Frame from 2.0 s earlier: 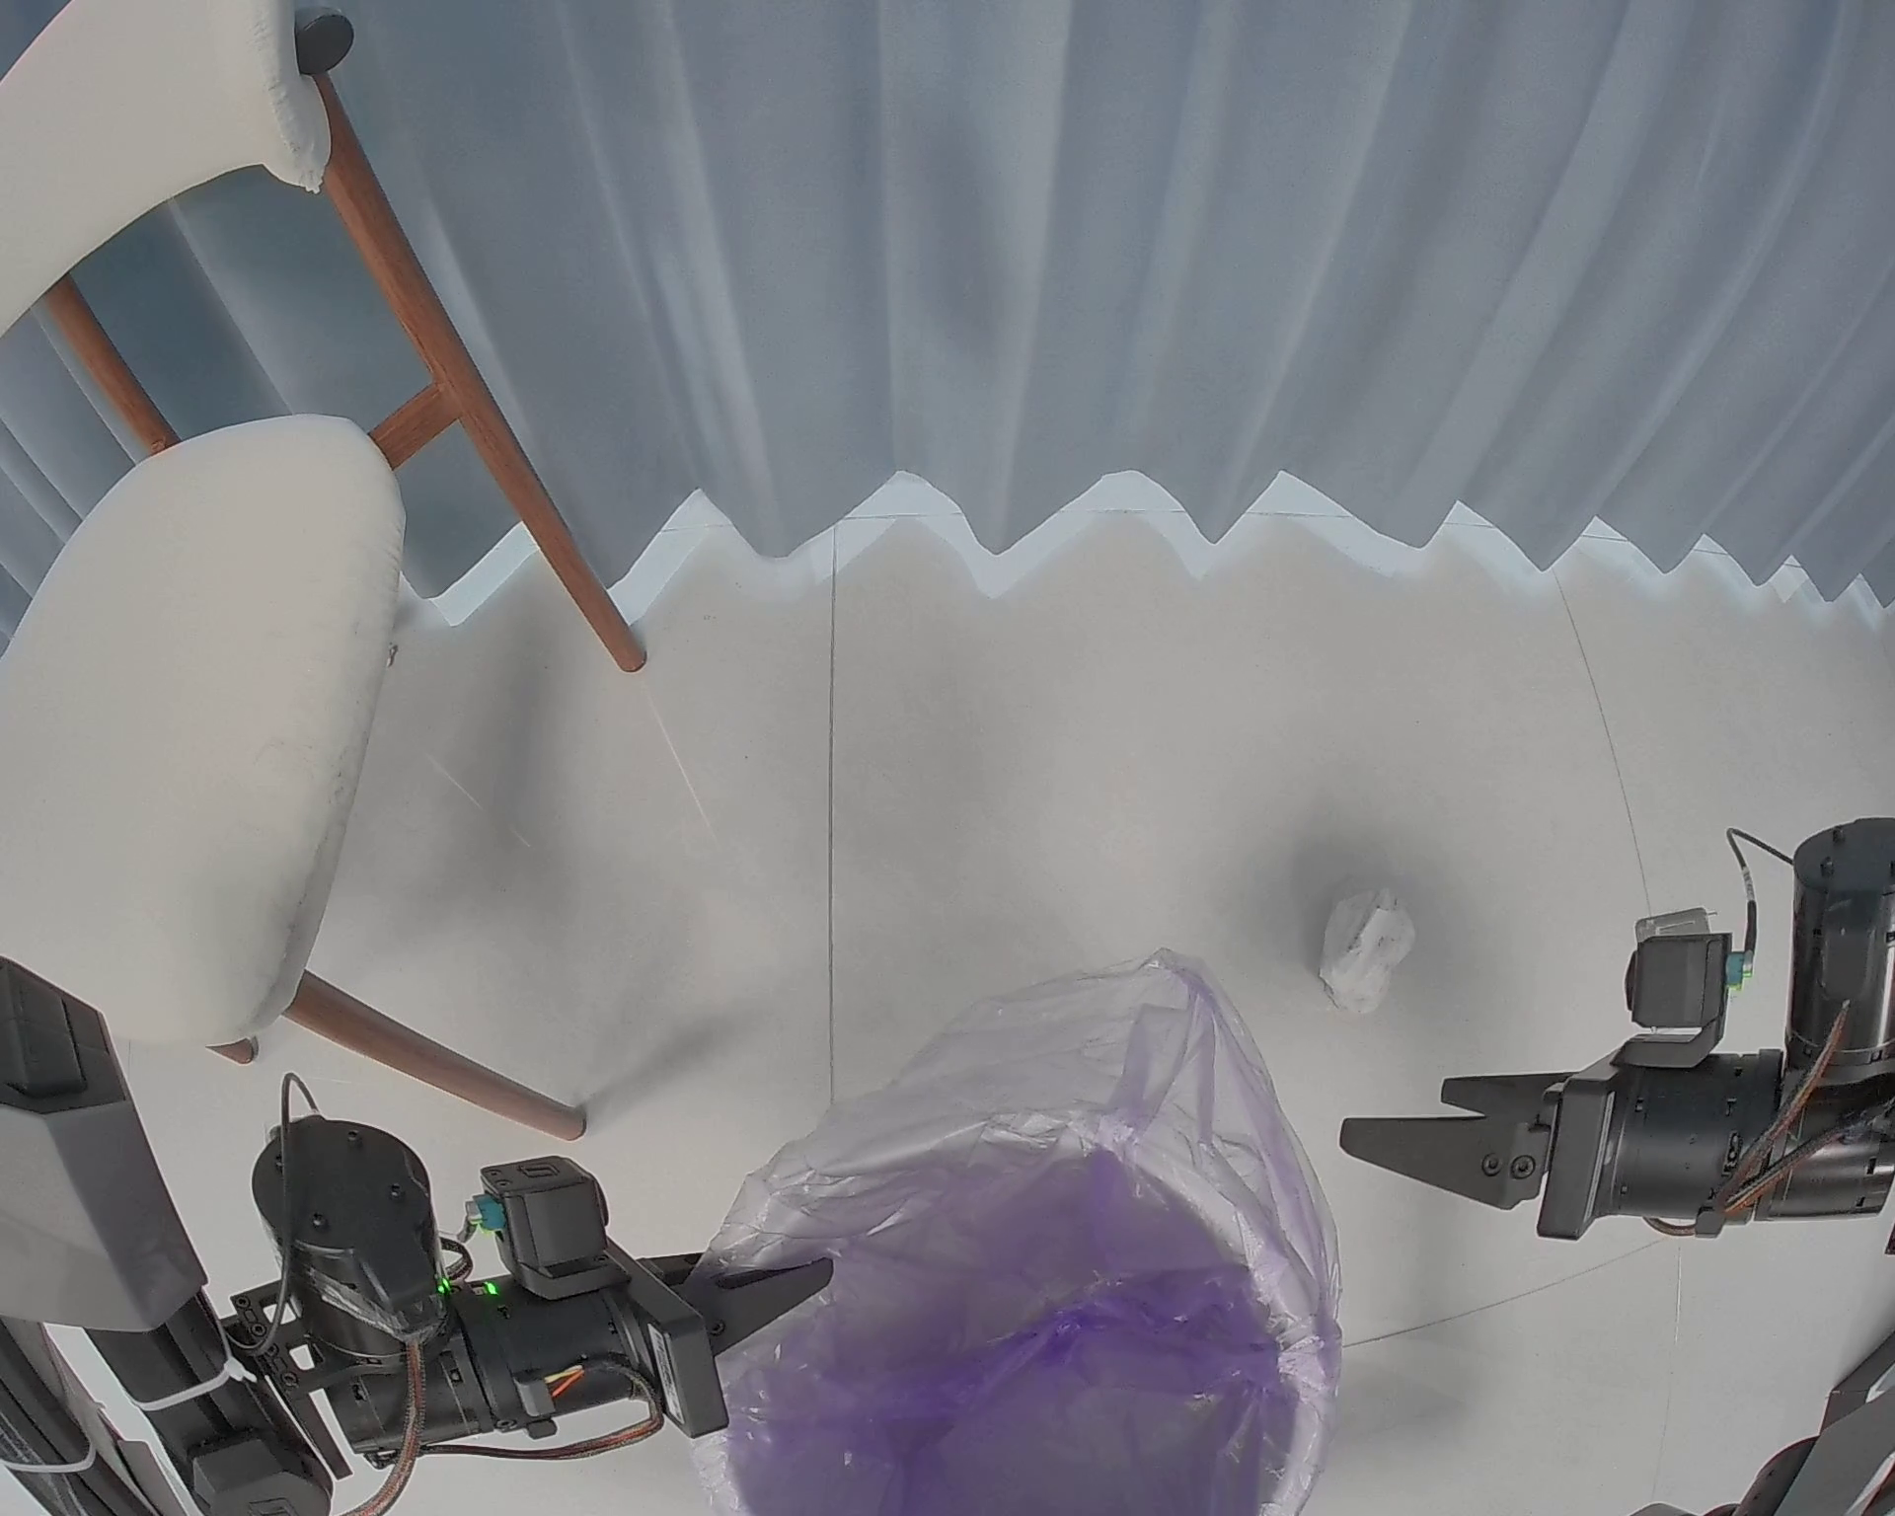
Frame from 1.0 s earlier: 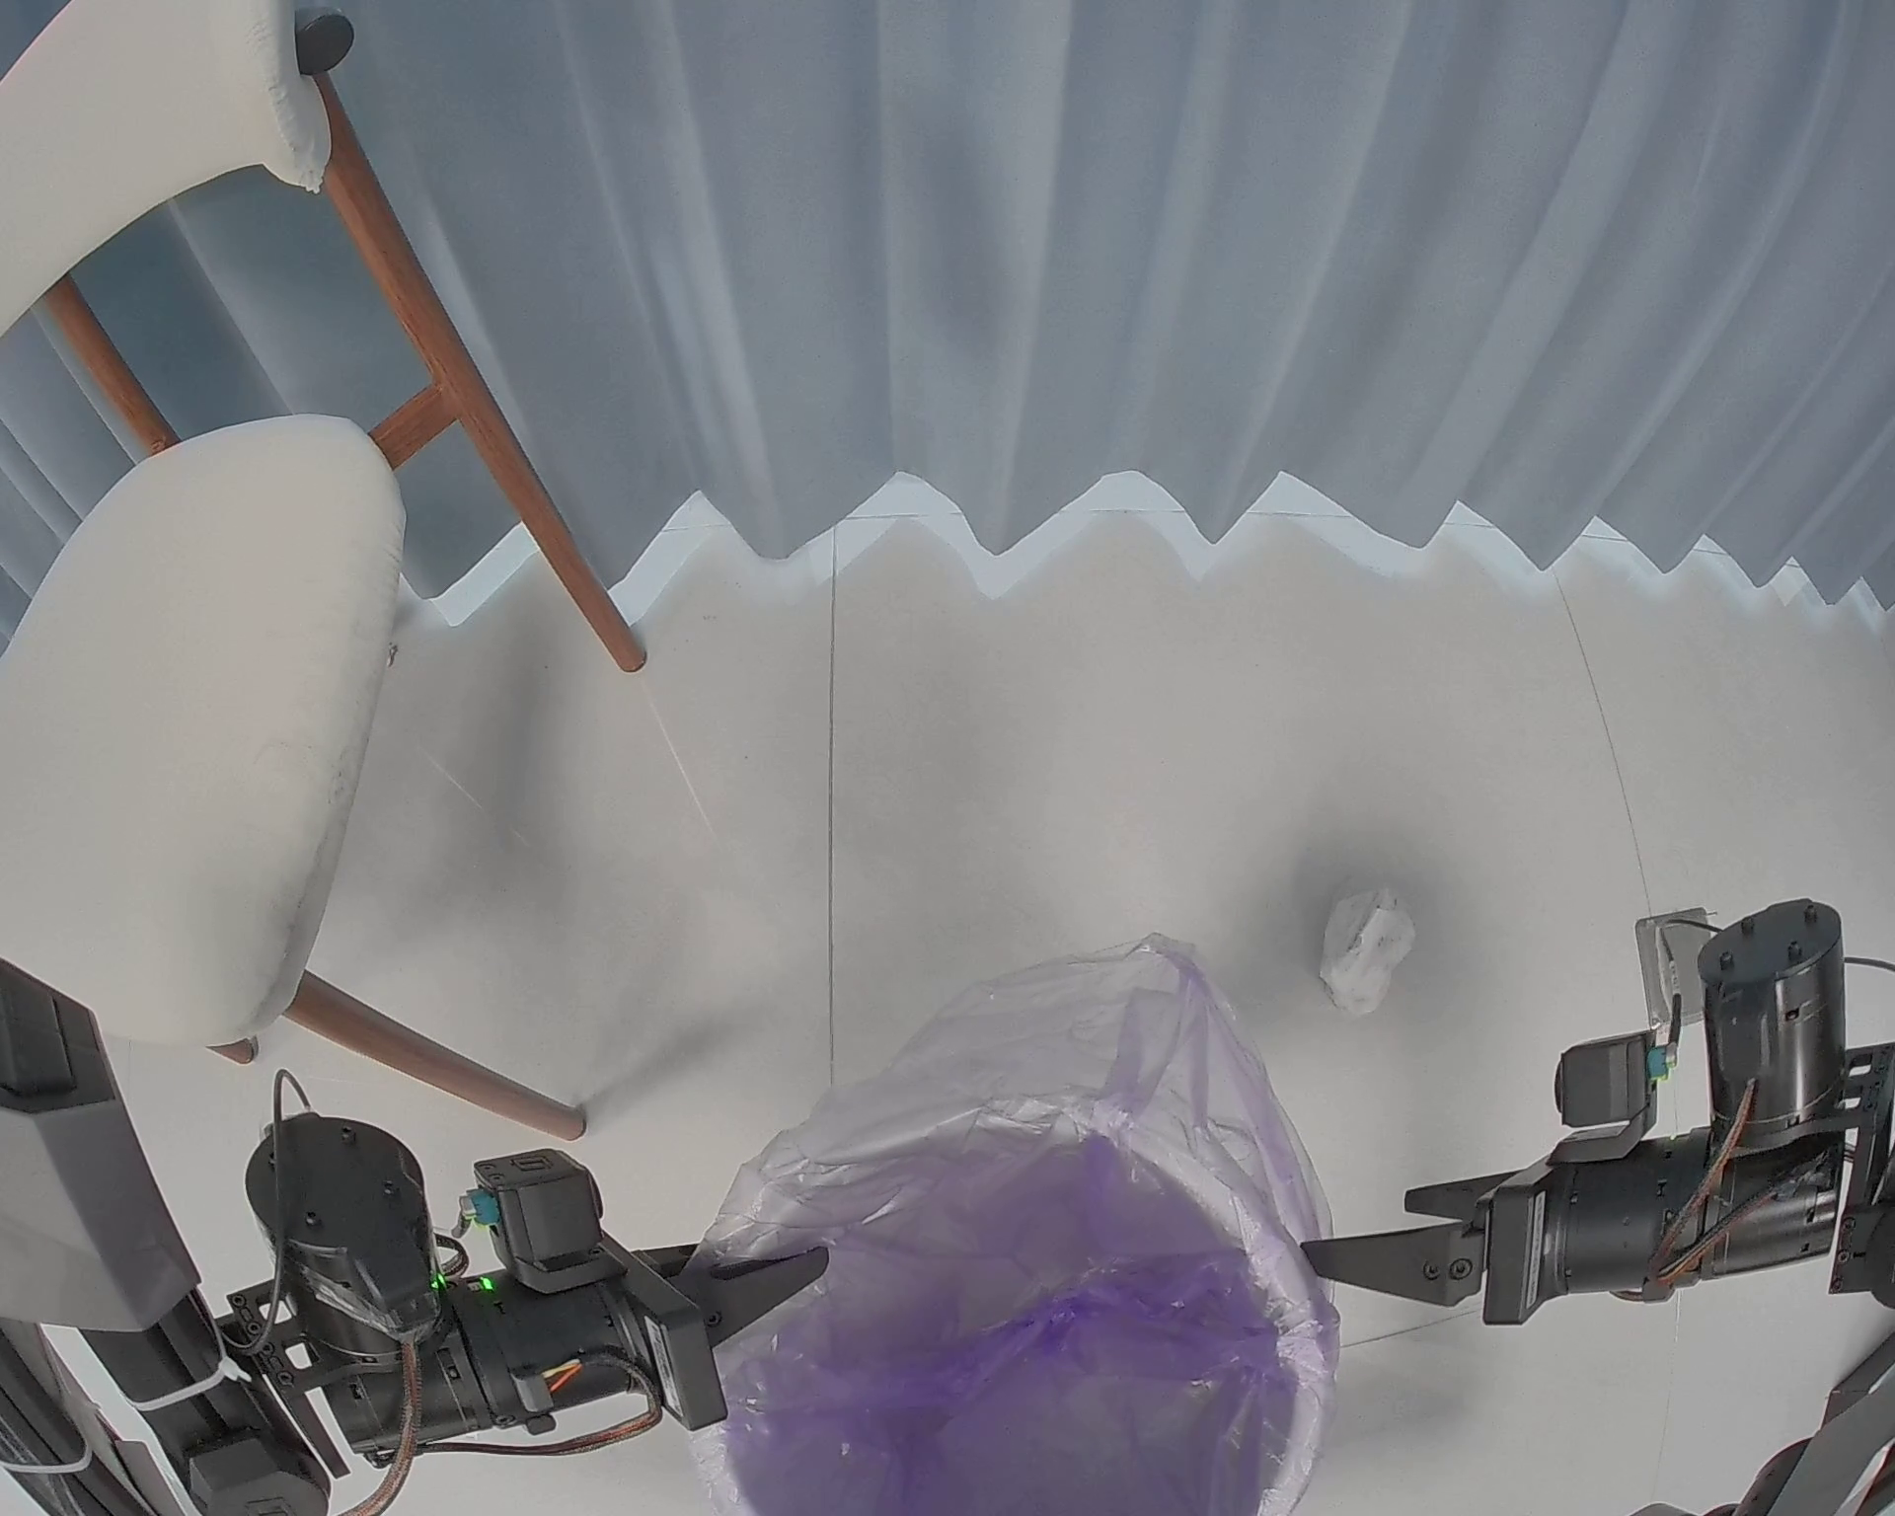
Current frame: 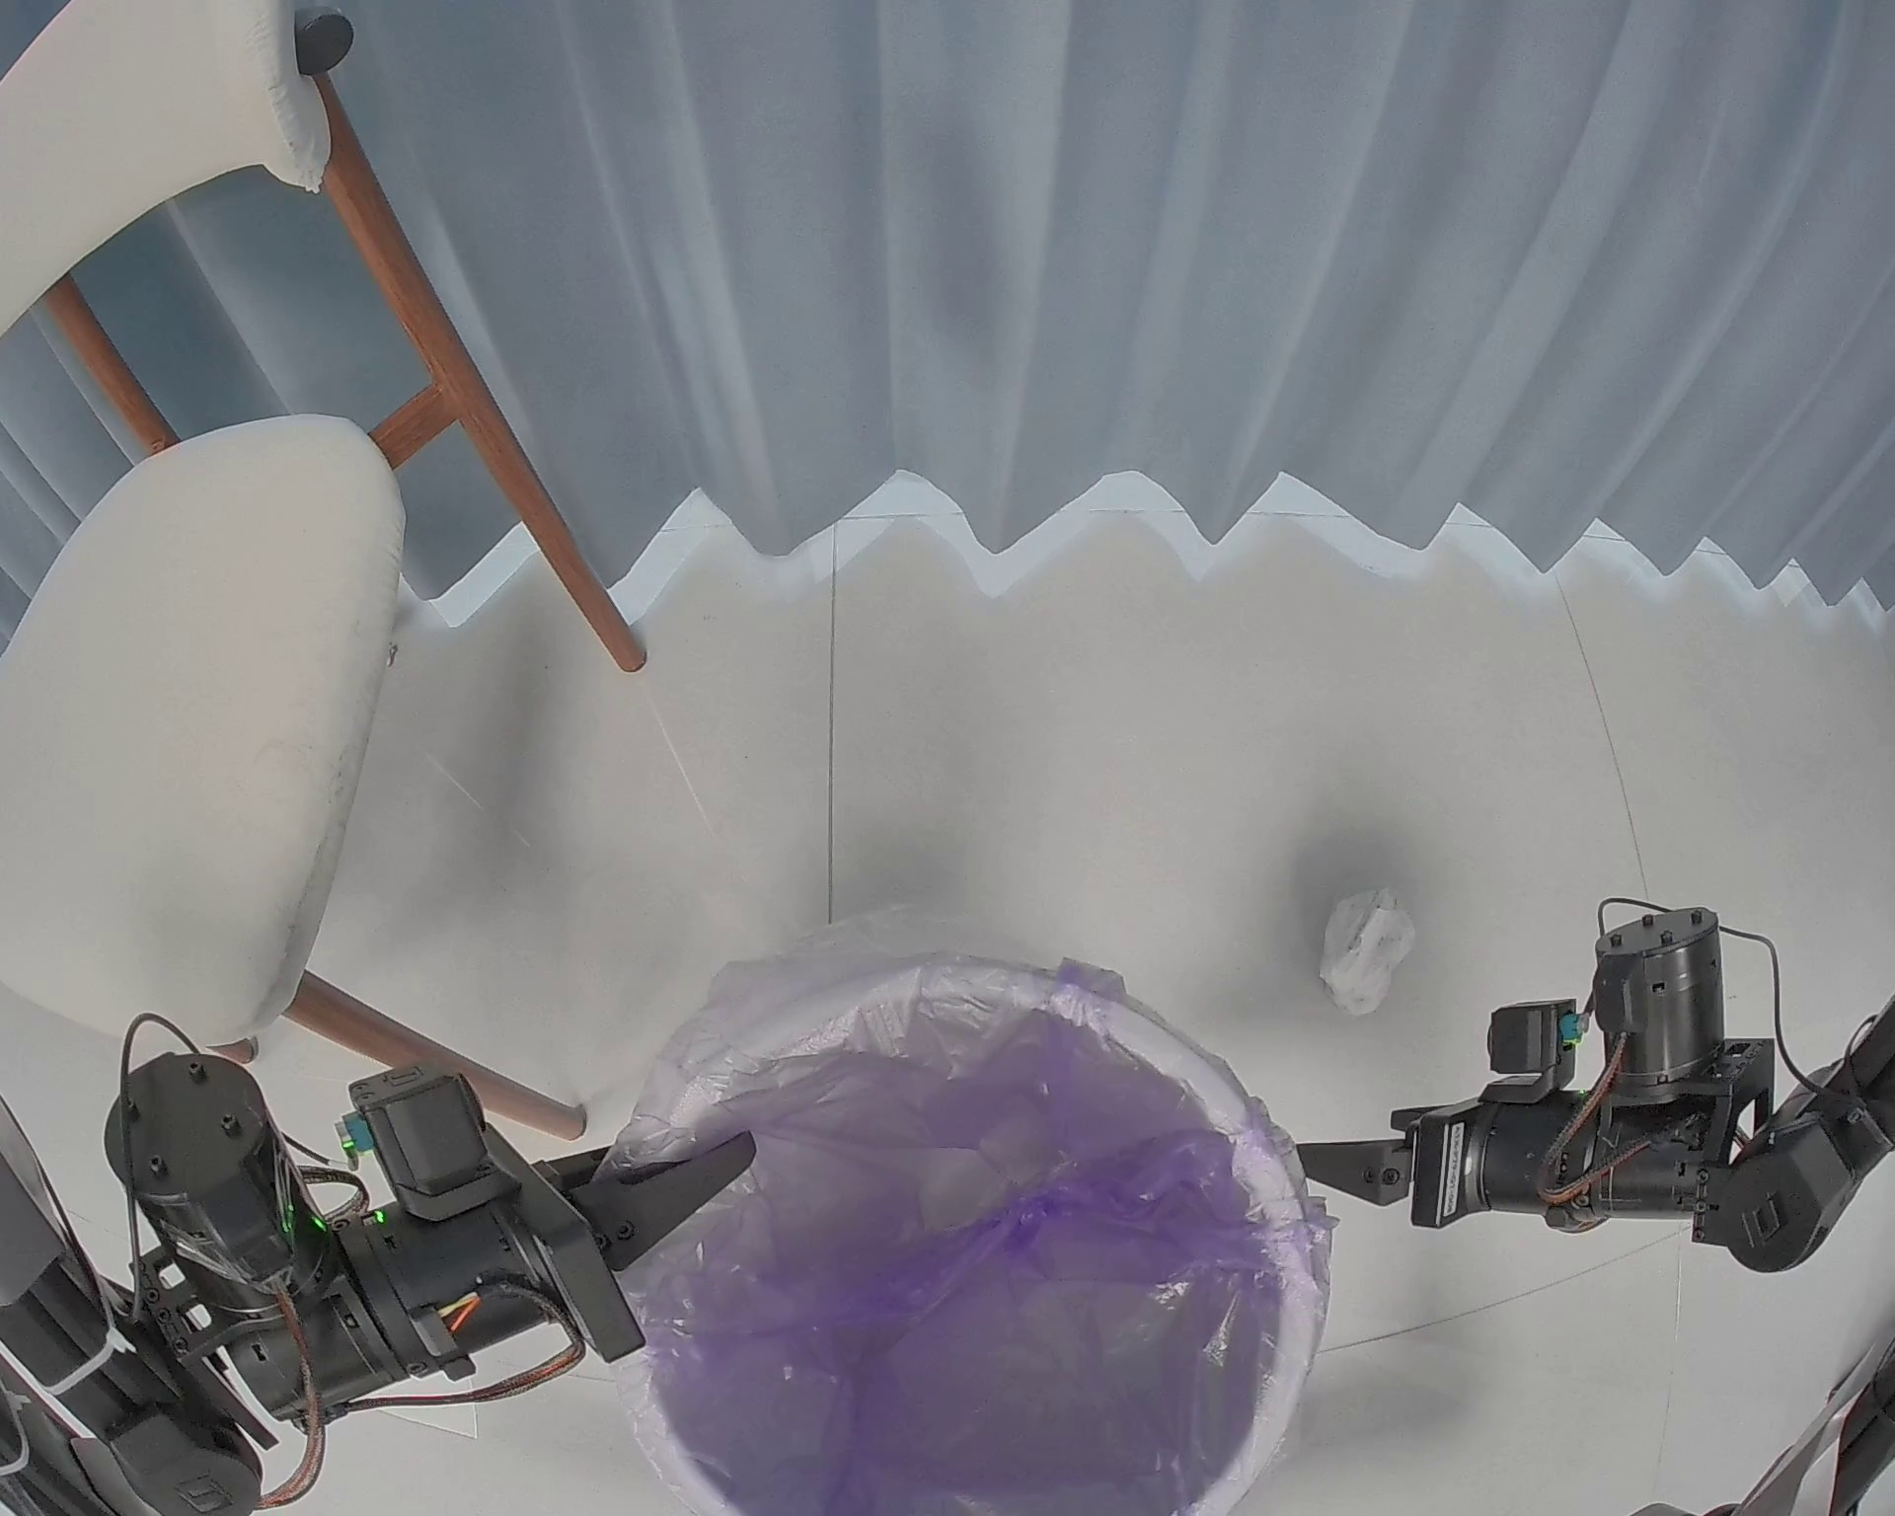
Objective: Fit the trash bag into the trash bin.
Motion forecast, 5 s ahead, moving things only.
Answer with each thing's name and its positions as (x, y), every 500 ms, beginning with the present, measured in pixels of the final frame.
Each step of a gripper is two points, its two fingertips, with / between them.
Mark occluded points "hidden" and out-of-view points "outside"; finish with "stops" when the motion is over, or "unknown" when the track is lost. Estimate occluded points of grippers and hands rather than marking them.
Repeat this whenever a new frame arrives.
round trash bin: (974, 1264) (977, 1177) (980, 1089) (980, 1072) (1001, 1017) (1028, 999) stops
translucent purple trash bag: (971, 1241) (973, 1163) (974, 1085) (972, 1069) (990, 1014) (1019, 996) stops
robot's left gripper: (729, 1136)/(745, 1145) (715, 1114)/(731, 1123) (731, 1005)/(749, 1004) (769, 1035)/(787, 1031) (814, 989)/(830, 984) (840, 992)/(862, 985) (787, 968)/(910, 906) (600, 844)/(702, 737) (490, 990)/(412, 814) (585, 1044)/(615, 958) (609, 1044)/(704, 975)
robot's right gripper: (1295, 1160)/(1400, 1127) (1363, 1108)/(1460, 1106) (1516, 971)/(1574, 1061) (1605, 1028)/(1643, 1125) (1618, 1023)/(1652, 1121) (1622, 1019)/(1655, 1117) (1628, 1014)/(1661, 1113) (1638, 1012)/(1672, 1112) (1641, 1053)/(1682, 1150) (1652, 1042)/(1690, 1140) (1557, 981)/(1593, 1124)

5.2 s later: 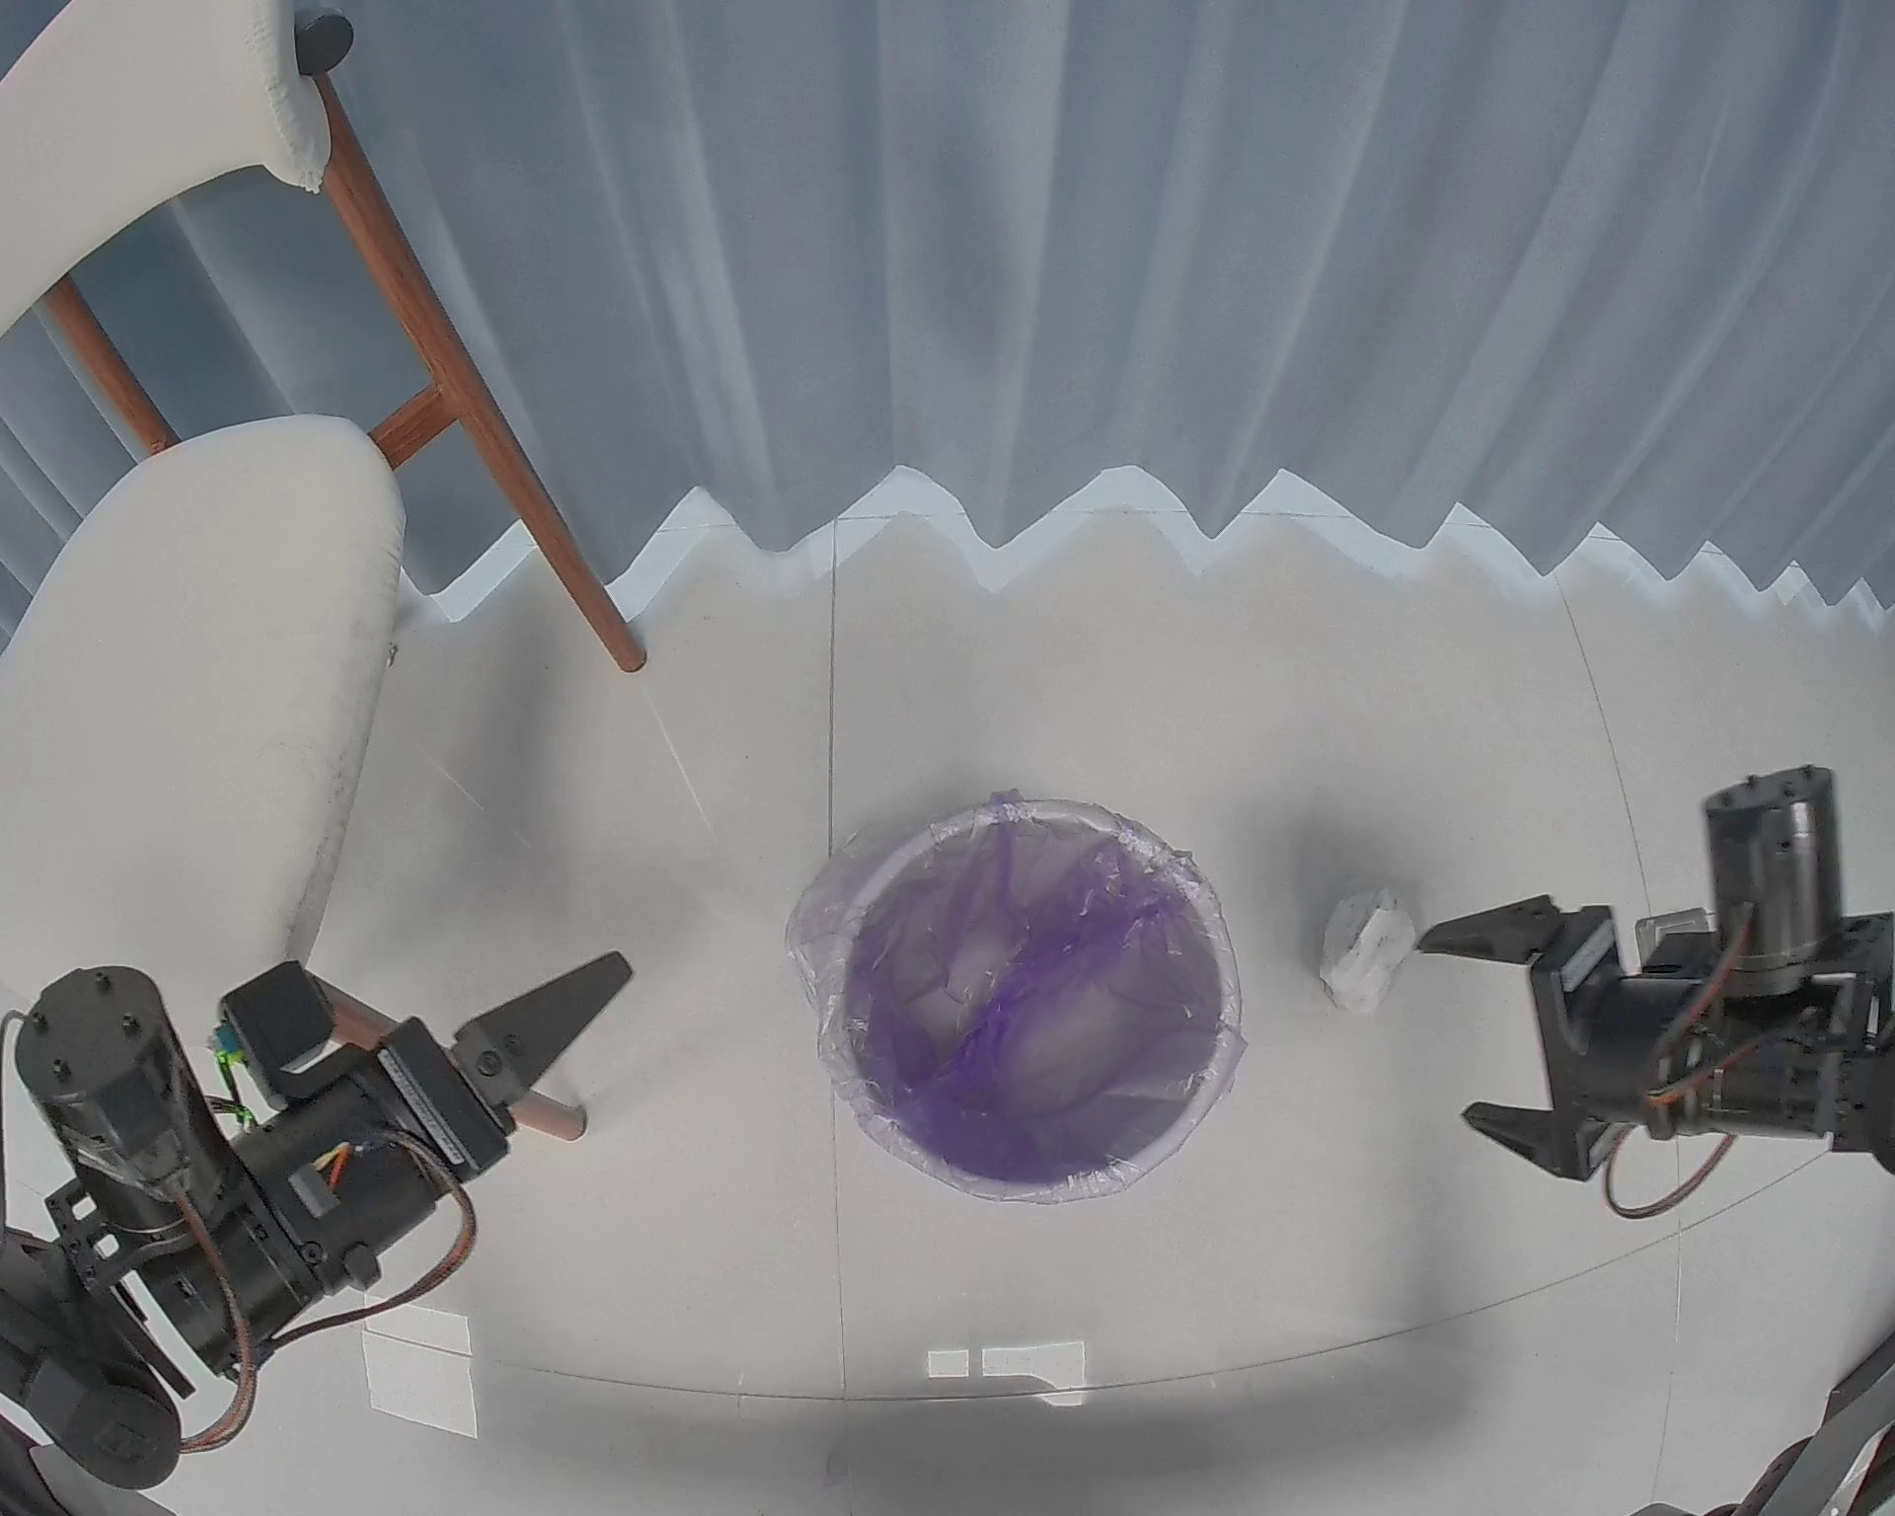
round trash bin: (1033, 998) (1033, 998) (1035, 1025) (1036, 1053) (1042, 1054) (1055, 1016) (1069, 979) (1072, 971) stops
translucent purple trash bag: (1024, 995) (1024, 995) (1022, 1026) (1020, 1056) (1024, 1060) (1039, 1024) (1054, 987) (1059, 980) (1062, 980) stops
robot's left gripper: (529, 1037)/(615, 967) (328, 999)/(380, 911) (245, 976)/(277, 879) (229, 968)/(257, 869) (228, 969)/(254, 870) (268, 982)/(298, 896) (417, 1021)/(474, 942) (674, 1093)/(744, 994) (823, 1064)/(826, 1060) (881, 1007)/(885, 1003) (883, 1023)/(887, 1019)
robot's right gripper: (1426, 956)/(1473, 1120) (1150, 1065)/(1235, 1200) (1131, 1135)/(1147, 1156) (1187, 1088)/(1205, 1090) (1177, 957)/(1192, 950) (1130, 922)/(1236, 894) (1207, 829)/(1319, 890) (1409, 832)/(1495, 921) (1538, 822)/(1592, 934) (1563, 784)/(1608, 905) (1563, 803)/(1610, 921)

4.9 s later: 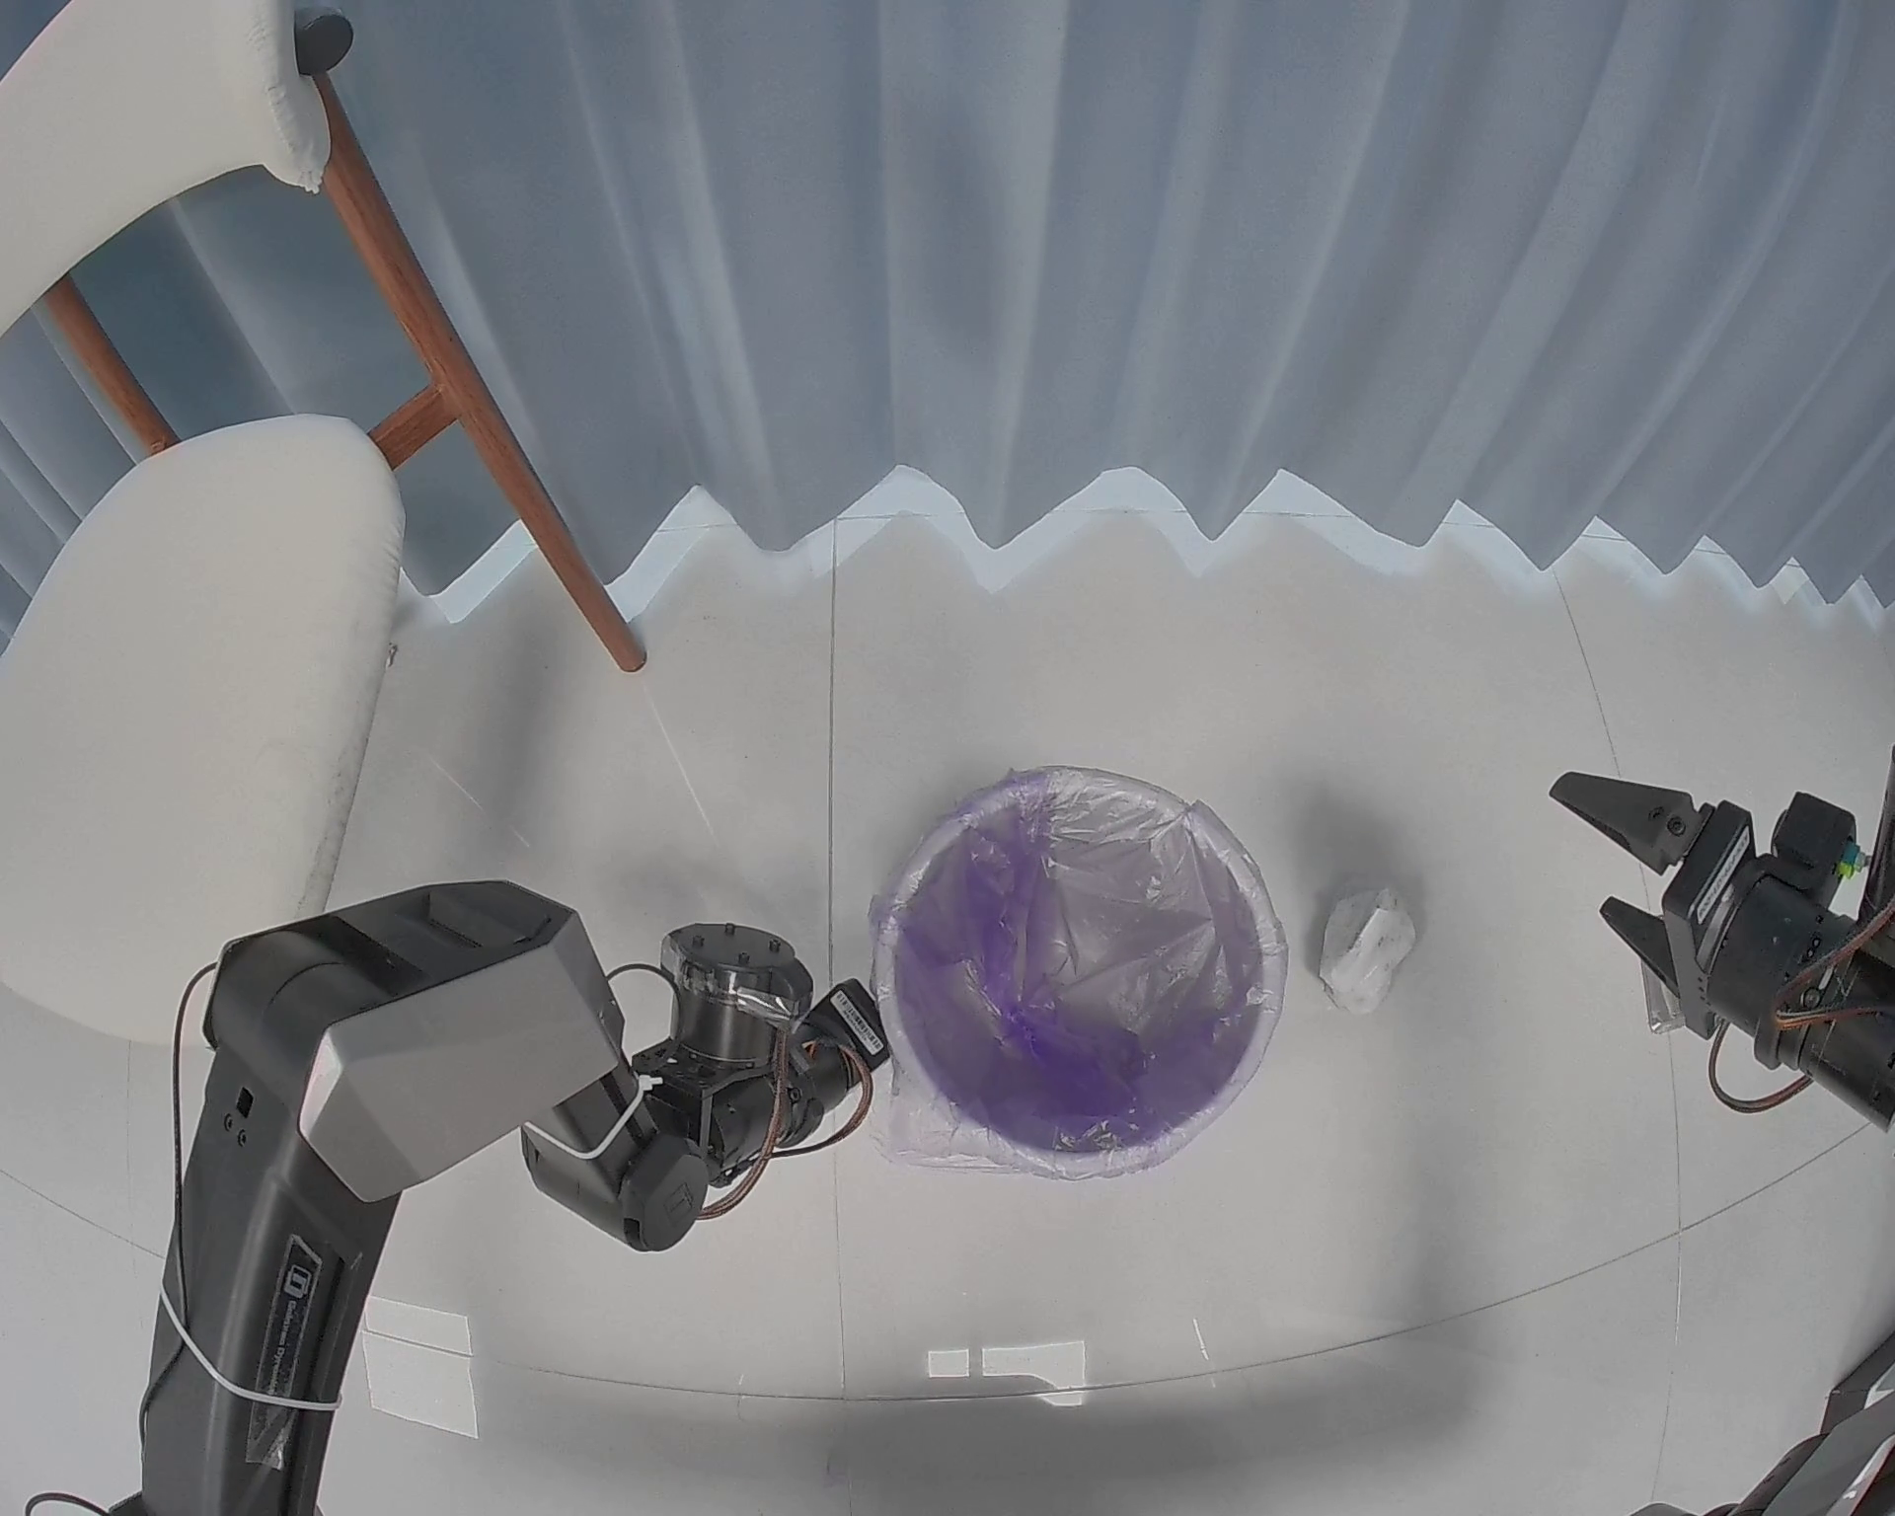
crumpled white paper: (1365, 947) (1365, 947) (1365, 947) (1365, 947) (1365, 947) (1365, 947) (1365, 949) (1372, 954) (1404, 942) (1451, 930) (1492, 942)
robot's left gripper: (888, 1021)/(892, 1018) (794, 1005)/(798, 1001) (511, 972)/(557, 869) (314, 906)/(357, 866) (188, 1107)/(287, 1135) (82, 1265)/(203, 1306) (64, 1251)/(201, 1314) (91, 1257)/(224, 1331) (65, 1257)/(194, 1315) (48, 1257)/(168, 1300) (62, 1262)/(182, 1310)
robot's right gripper: (1564, 797)/(1610, 916) (1553, 865)/(1604, 975) (1517, 964)/(1589, 1041) (1424, 952)/(1511, 1004) (1396, 904)/(1486, 952) (1362, 871)/(1450, 917) (1326, 903)/(1403, 939) (1366, 939)/(1378, 944) (1393, 920)/(1406, 925) (1437, 901)/(1451, 906) (1485, 914)/(1500, 919)

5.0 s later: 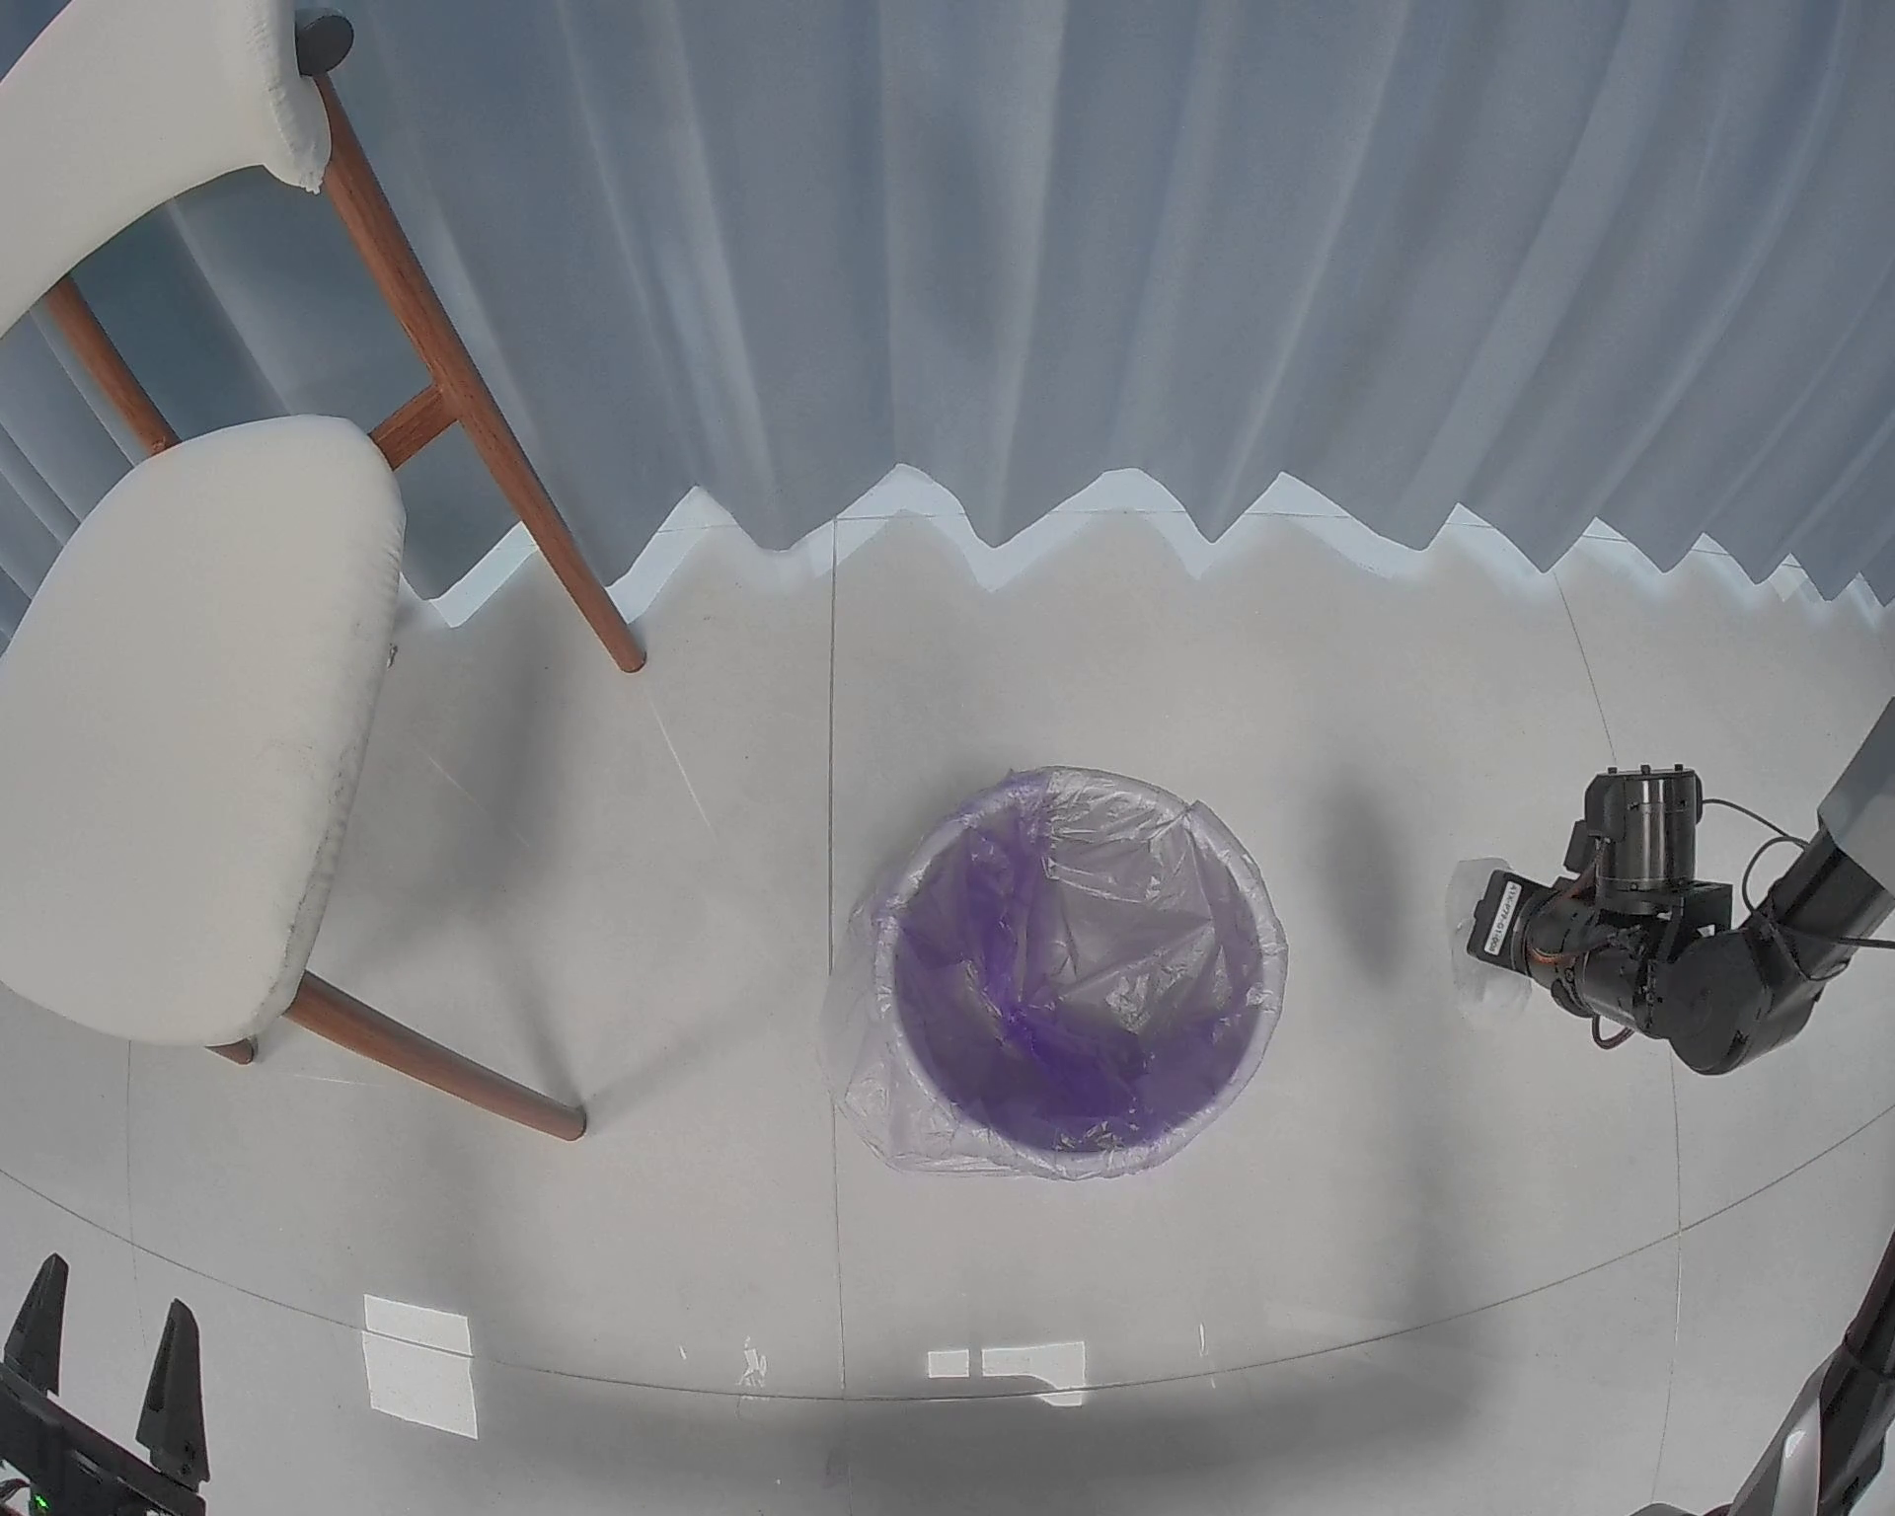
crumpled white paper: (1492, 942) (1543, 961) (1593, 971) (1622, 1016) (1551, 1036) (1441, 1087) (1331, 1138) (1223, 1137) (1127, 968) (1064, 960) (1051, 976)
robot's left gripper: (62, 1262)/(182, 1310) (91, 1272)/(227, 1348) stops
robot's right gripper: (1485, 914)/(1500, 919) (1536, 944)/(1551, 948) (1586, 949)/(1601, 950) (1617, 993)/(1631, 993) (1533, 1016)/(1549, 1012) (1330, 1162)/(1349, 1150) (1243, 1265)/(1263, 1252) (1195, 1099)/(1217, 1090) (1116, 949)/(1137, 944) (1052, 944)/(1071, 940) (1009, 919)/(1151, 888)

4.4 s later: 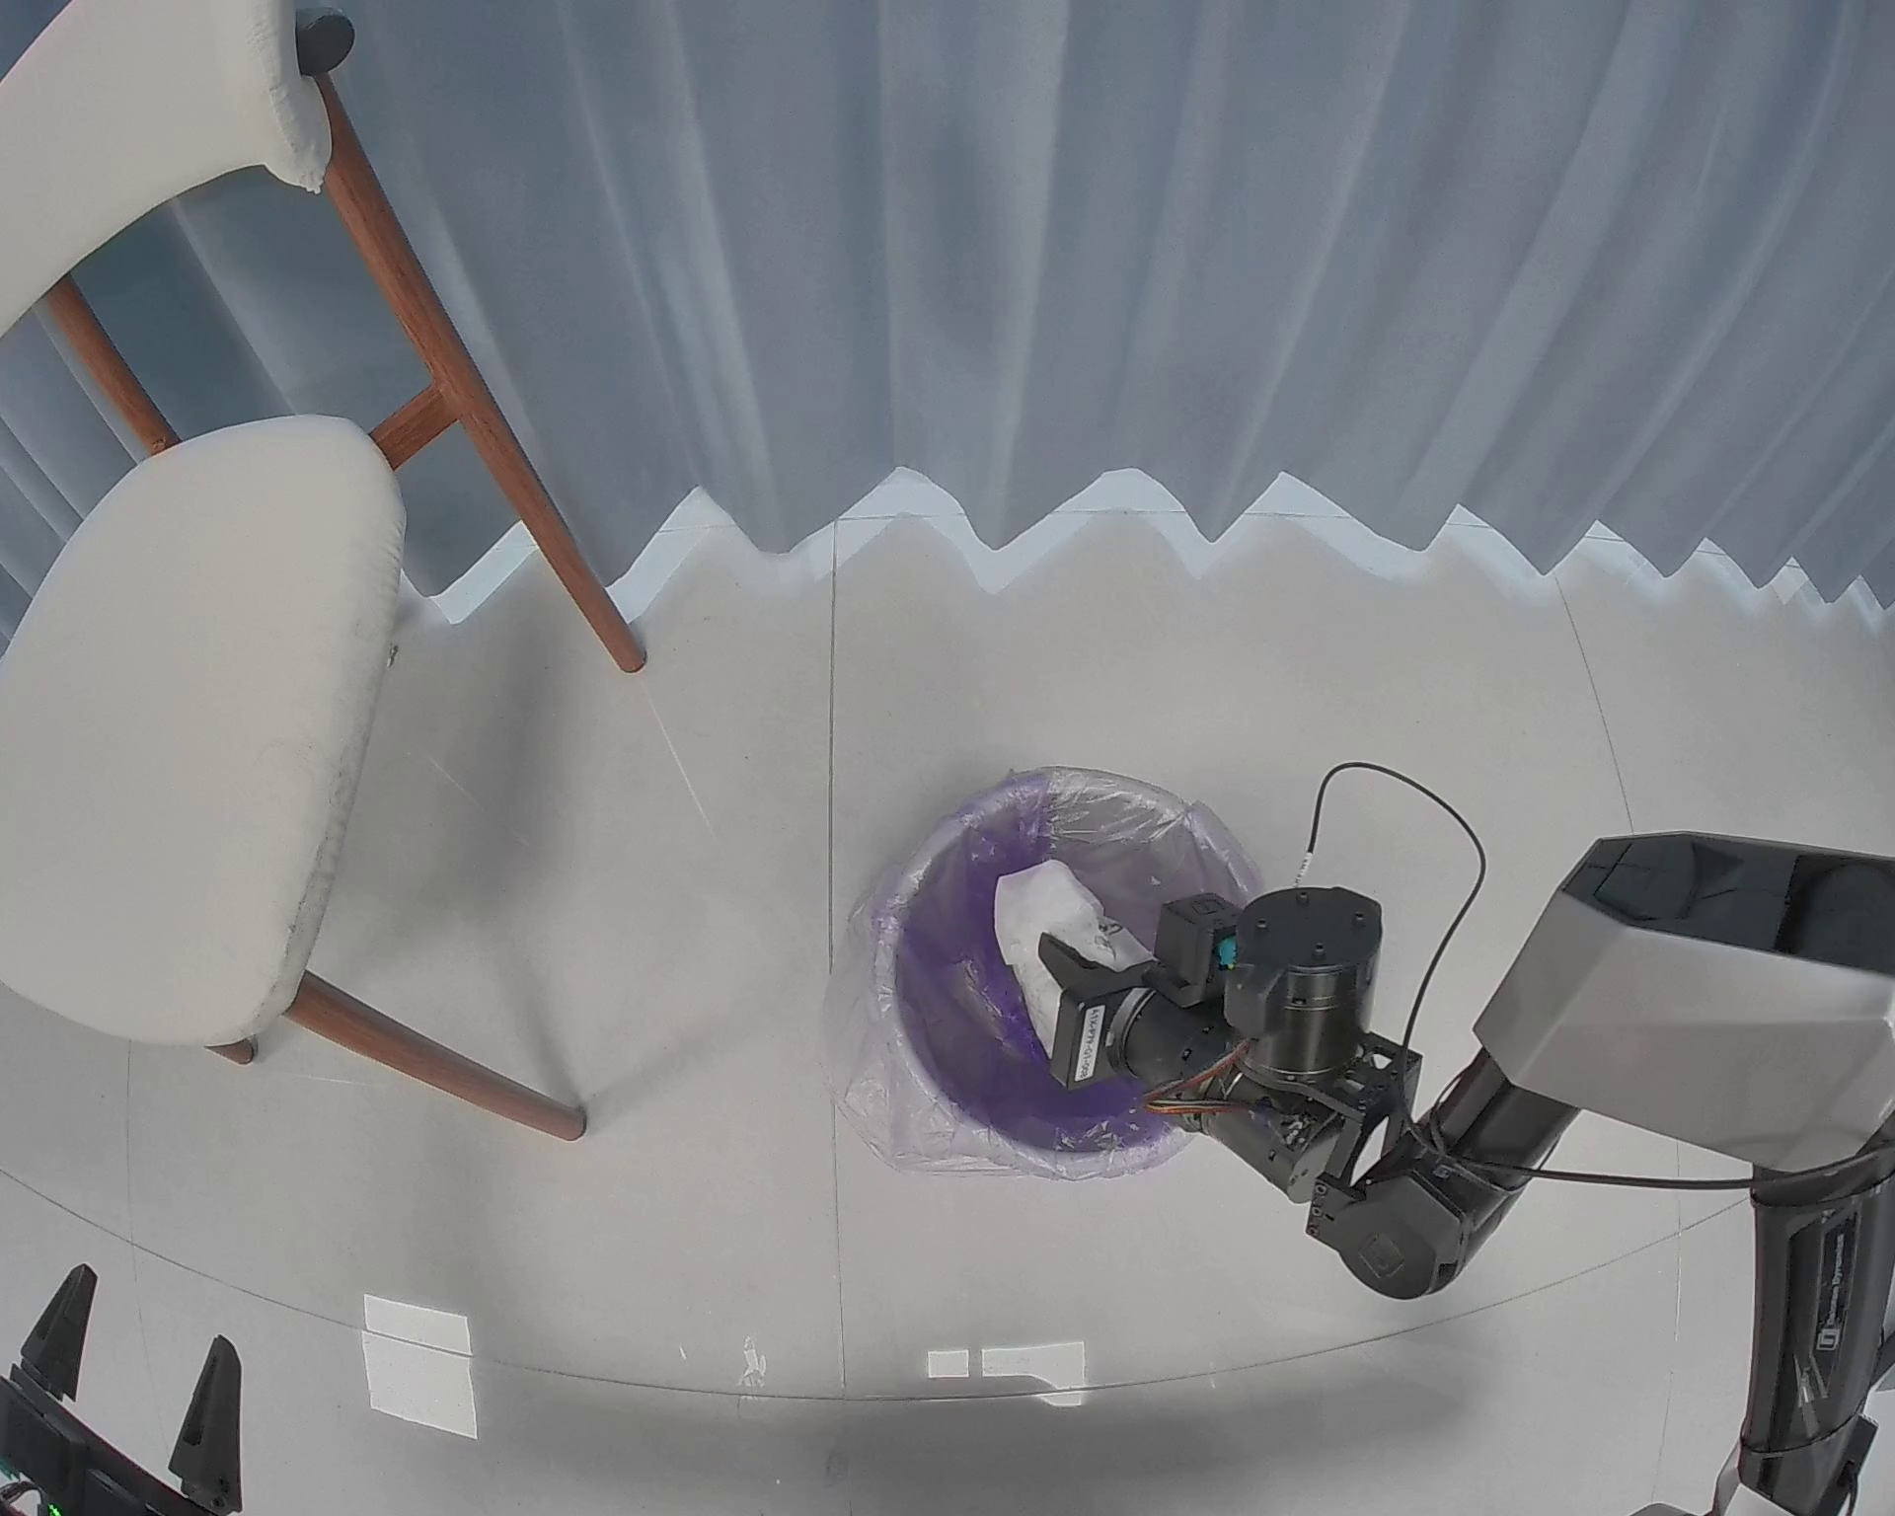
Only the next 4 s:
crumpled white paper: (1066, 956) (1054, 973) (1042, 989) stops
robot's right gripper: (1054, 945)/(1073, 940) (998, 937)/(1137, 905) (1218, 858)/(1363, 836) (1623, 828)/(1741, 820) (1766, 1055)/(1873, 1016) (1774, 1257)/(1876, 1200) (1767, 1286)/(1875, 1203) stops

